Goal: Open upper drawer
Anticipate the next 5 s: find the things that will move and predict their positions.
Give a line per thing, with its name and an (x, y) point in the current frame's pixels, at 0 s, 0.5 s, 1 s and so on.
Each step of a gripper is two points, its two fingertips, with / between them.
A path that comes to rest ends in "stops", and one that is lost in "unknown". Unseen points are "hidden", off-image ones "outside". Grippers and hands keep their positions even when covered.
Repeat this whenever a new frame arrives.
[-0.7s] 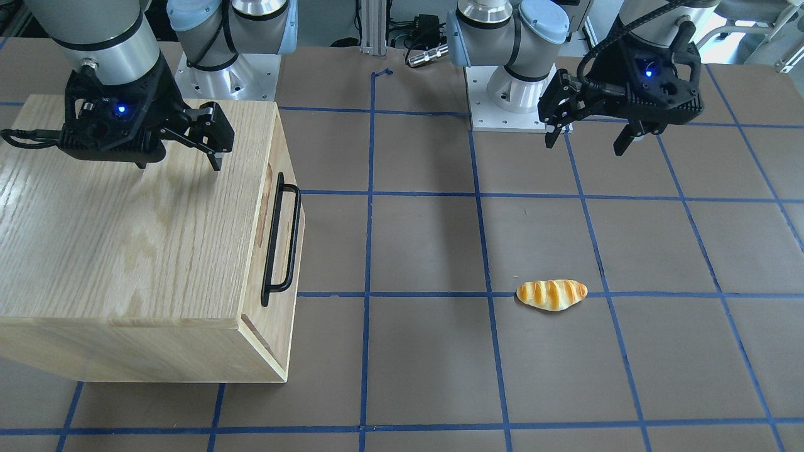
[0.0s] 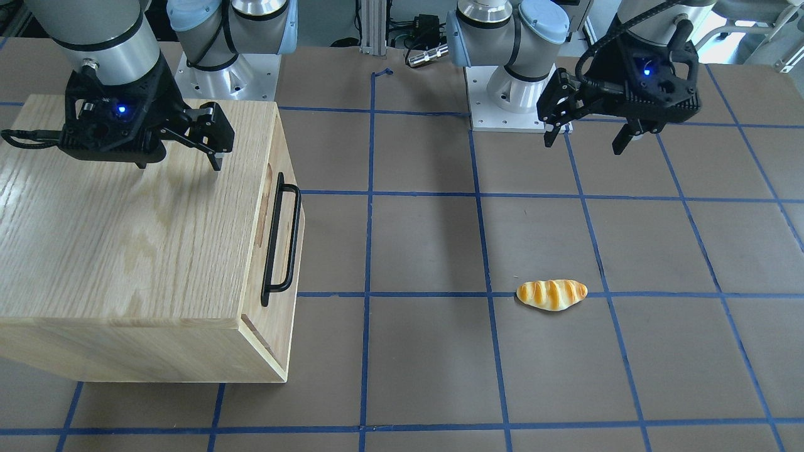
robot's left gripper: (611, 150)/(548, 143) (617, 156)/(556, 150) (618, 172)/(557, 168) (578, 200)/(515, 196) (487, 217)/(426, 209) (415, 231)/(355, 220) (369, 226)/(311, 223) (355, 222)/(298, 221) (348, 222)/(292, 222) (347, 226)/(291, 226) (359, 232)/(304, 234)

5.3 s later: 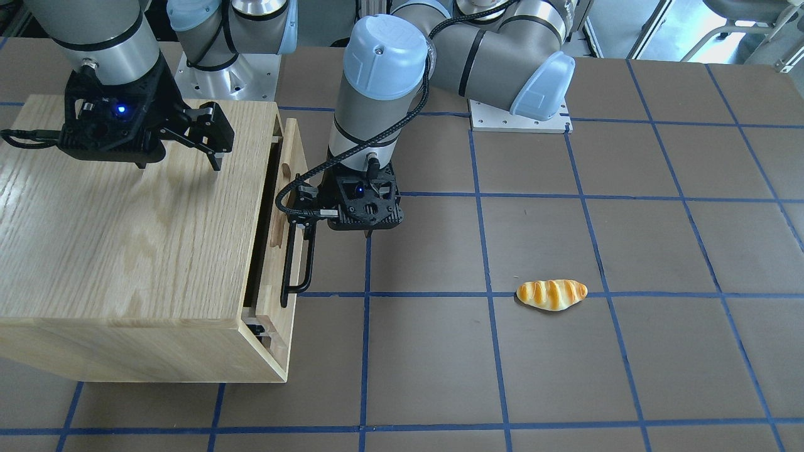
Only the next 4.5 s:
wooden upper drawer with black handle: (172, 231) (193, 232) (213, 233) (232, 234) (247, 234) (263, 235) (271, 235) stops
robot's left gripper: (365, 232)/(310, 235) (381, 229)/(326, 234) (399, 233)/(345, 240) (428, 233)/(375, 243) (443, 231)/(391, 243) (450, 227)/(398, 238) (457, 225)/(404, 235) (457, 210)/(404, 221) (472, 187)/(417, 196) (531, 183)/(471, 184)

